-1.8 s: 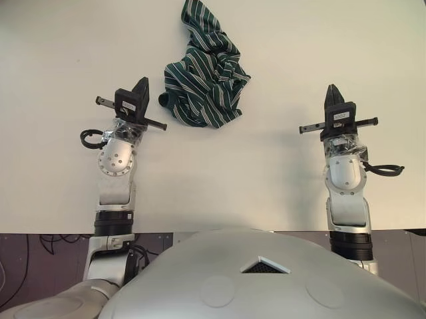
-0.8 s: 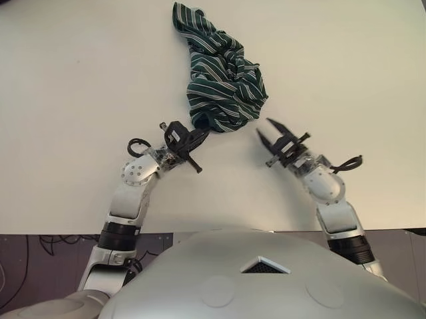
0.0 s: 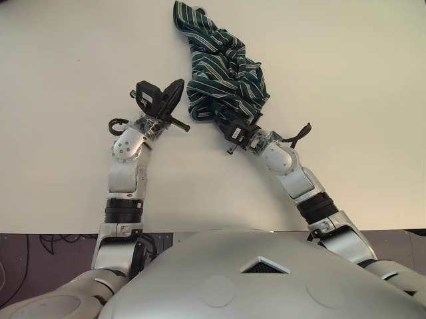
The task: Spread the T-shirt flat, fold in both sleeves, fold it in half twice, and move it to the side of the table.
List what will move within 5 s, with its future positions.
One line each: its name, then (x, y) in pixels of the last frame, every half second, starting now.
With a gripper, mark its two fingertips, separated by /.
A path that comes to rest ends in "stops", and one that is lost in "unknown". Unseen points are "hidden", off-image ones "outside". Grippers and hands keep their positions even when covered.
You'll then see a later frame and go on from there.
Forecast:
green striped T-shirt: (224, 73) (222, 79) (267, 52) (298, 69) (305, 94) (302, 98) (299, 99) (299, 99) (297, 100) (221, 118) (202, 125)
left gripper: (181, 79)/(184, 81) (180, 73)/(182, 75) (189, 65)/(192, 67) (193, 63)/(195, 65) (188, 68)/(191, 70) (234, 92)/(237, 99) (305, 121)/(308, 135) (323, 123)/(325, 136) (318, 123)/(319, 129) (200, 137)/(201, 141) (170, 149)/(171, 156)
right gripper: (214, 116)/(218, 110) (220, 113)/(223, 110) (308, 32)/(312, 31) (358, 30)/(363, 28) (378, 79)/(391, 73) (397, 79)/(410, 77) (413, 53)/(421, 58) (409, 60)/(423, 64) (399, 62)/(415, 66) (393, 66)/(410, 69) (390, 70)/(406, 73)

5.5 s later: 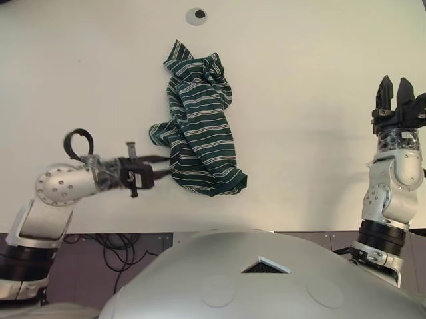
green striped T-shirt: (201, 127) (201, 127) (201, 127) (205, 123) (212, 95) (223, 77) (232, 71) (238, 68) (238, 68) (237, 68) (231, 41)
left gripper: (170, 158)/(172, 171) (199, 177)/(200, 188) (198, 187)/(198, 191) (214, 118)/(215, 122) (225, 23)/(227, 24) (232, 0)/(235, 0) (253, 0)/(256, 0) (271, 0)/(275, 0) (259, 0)/(263, 0) (222, 0)/(226, 0) outside
right gripper: (387, 75)/(403, 78) (379, 77)/(395, 78) (377, 78)/(393, 80) (356, 74)/(373, 73) (294, 99)/(312, 85) (220, 124)/(252, 102) (212, 128)/(245, 105) (222, 127)/(249, 107) (240, 120)/(255, 111) (277, 85)/(283, 81) outside

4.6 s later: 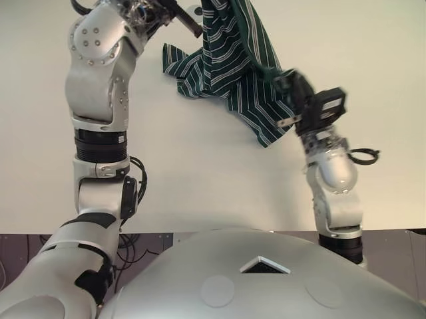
green striped T-shirt: (236, 68) (231, 37) (233, 13) (246, 9) (244, 42) (239, 88) (236, 117) (234, 136) (234, 133) (234, 131) (234, 128)
left gripper: (213, 0)/(216, 0) outside outside outside outside (155, 88)/(154, 94) (182, 89)/(182, 100) (206, 63)/(204, 71) (203, 61)/(203, 66) (195, 60)/(197, 64) (185, 50)/(187, 54)
right gripper: (285, 75)/(291, 70) outside outside outside outside (325, 83)/(325, 76) (313, 96)/(317, 84) (280, 68)/(284, 61) (274, 63)/(277, 58) (278, 63)/(281, 60) (289, 53)/(293, 51)

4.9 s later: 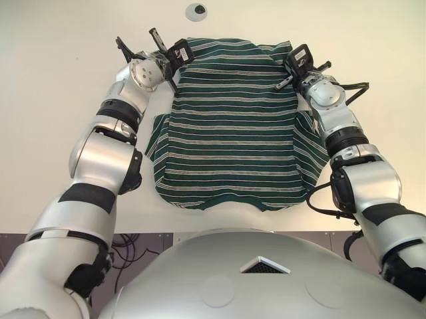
left gripper: (190, 53)/(192, 57) (154, 26)/(159, 30) (140, 142)/(149, 151) (146, 147)/(150, 153) (144, 146)/(145, 150) (125, 132)/(126, 135) (130, 135)/(135, 143) (141, 143)/(144, 150) (129, 133)/(130, 137) (141, 131)/(142, 137) (176, 144)/(177, 153)
right gripper: (287, 61)/(290, 58) (303, 0)/(308, 0) (294, 66)/(298, 65) (298, 67)/(301, 66) (300, 68)/(304, 67) (301, 70)/(304, 70) (300, 72)/(303, 72) (300, 74)/(303, 73) (302, 74)/(305, 74) (307, 96)/(314, 94) (315, 131)/(326, 129)

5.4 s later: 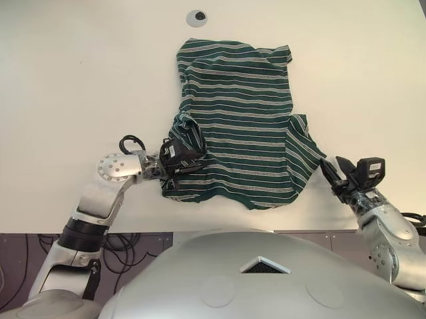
green striped T-shirt: (237, 126) (237, 126) (235, 126) (232, 125) (230, 125) (230, 125) (230, 129) (229, 141) (233, 114) (231, 107) (229, 100)
left gripper: (204, 154)/(206, 166) (188, 137)/(190, 150) (175, 132)/(180, 150) (165, 136)/(172, 159) (162, 151)/(168, 181) (167, 171)/(170, 200) (177, 178)/(177, 193) (172, 192)/(172, 196) (181, 121)/(182, 126) (193, 118)/(194, 123) (205, 115)/(206, 120)
right gripper: (321, 159)/(336, 156) (324, 148)/(331, 146) (305, 161)/(312, 153) (271, 189)/(284, 171) (264, 201)/(278, 178) (274, 200)/(284, 179) (278, 199)/(281, 193) (289, 202)/(291, 197) (315, 118)/(316, 113) (300, 103)/(302, 98) (285, 88)/(287, 84)

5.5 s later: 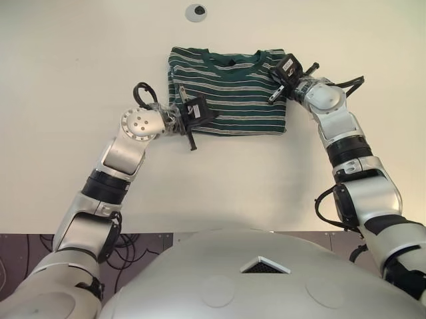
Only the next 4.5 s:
green striped T-shirt: (228, 92) (231, 105) (234, 118) (234, 118) (234, 118) (235, 140) (237, 154) (238, 135) (240, 115) (241, 104)
left gripper: (217, 112)/(218, 116) (211, 96)/(212, 100) (205, 80)/(206, 84) (193, 95)/(197, 114) (194, 149)/(196, 169) (192, 170)/(192, 182) (190, 174)/(191, 178) (190, 108)/(195, 113) (190, 42)/(199, 48) (190, 3)/(201, 9)
right gripper: (270, 73)/(273, 69) (258, 119)/(260, 114) (246, 164)/(248, 159) (277, 158)/(284, 143) (274, 169)/(277, 148) (274, 193)/(276, 180) (275, 205)/(277, 200) (281, 170)/(282, 165) (286, 135)/(288, 130) (290, 114)/(292, 109)

